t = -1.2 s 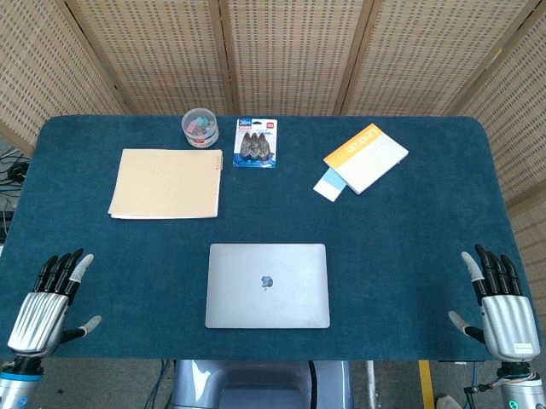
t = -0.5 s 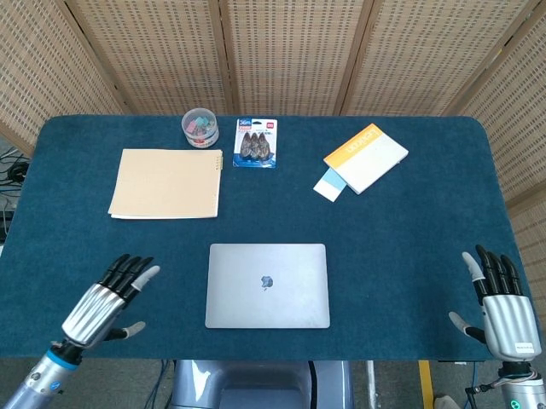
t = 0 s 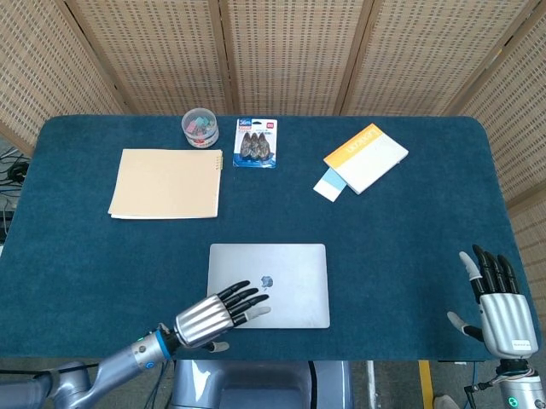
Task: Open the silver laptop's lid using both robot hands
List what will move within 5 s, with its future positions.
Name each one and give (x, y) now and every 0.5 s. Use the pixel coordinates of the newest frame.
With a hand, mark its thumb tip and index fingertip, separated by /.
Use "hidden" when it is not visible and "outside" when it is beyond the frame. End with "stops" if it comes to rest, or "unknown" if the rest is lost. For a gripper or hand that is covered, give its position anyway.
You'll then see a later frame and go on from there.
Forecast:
silver laptop: (268, 285) (268, 285) (268, 285) (269, 282) (271, 274) (274, 256) (275, 246) stops
left robot hand: (229, 345)/(270, 309) (257, 337)/(303, 308) (265, 334)/(309, 306) (267, 329)/(309, 301) (269, 318)/(307, 294) (270, 298)/(306, 274) (272, 281)/(306, 252) (274, 273)/(308, 243) (273, 268)/(307, 238) (272, 266)/(307, 235) (271, 264)/(306, 234)
right robot hand: (449, 313)/(461, 253) (448, 311)/(461, 251) (450, 310)/(463, 250) (450, 310)/(464, 250) (450, 311)/(465, 250) (449, 312)/(464, 251) (432, 315)/(433, 255) (392, 312)/(373, 268) (367, 304)/(342, 279) (353, 297)/(329, 280) (341, 293)/(318, 280)

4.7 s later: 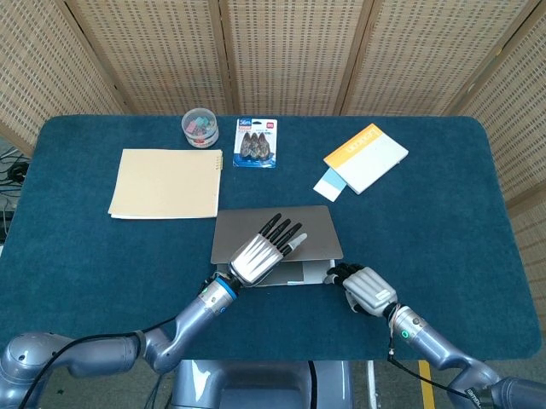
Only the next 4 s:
silver laptop: (275, 245) (275, 245) (275, 245) (275, 244) (274, 243) (274, 239) (274, 232) stops
left robot hand: (271, 265)/(306, 234) (271, 264)/(306, 233) (270, 259)/(304, 228) (271, 251)/(304, 218) (274, 225)/(302, 190) (277, 203)/(300, 166) (275, 188)/(297, 150) (272, 179)/(291, 141) (267, 177)/(286, 139)
right robot hand: (348, 295)/(325, 280) (336, 292)/(313, 279) (328, 293)/(307, 283) (328, 293)/(307, 283) (325, 297)/(304, 288) (323, 299)/(303, 291) (323, 298)/(302, 290) (325, 298)/(304, 289) (326, 297)/(306, 288)

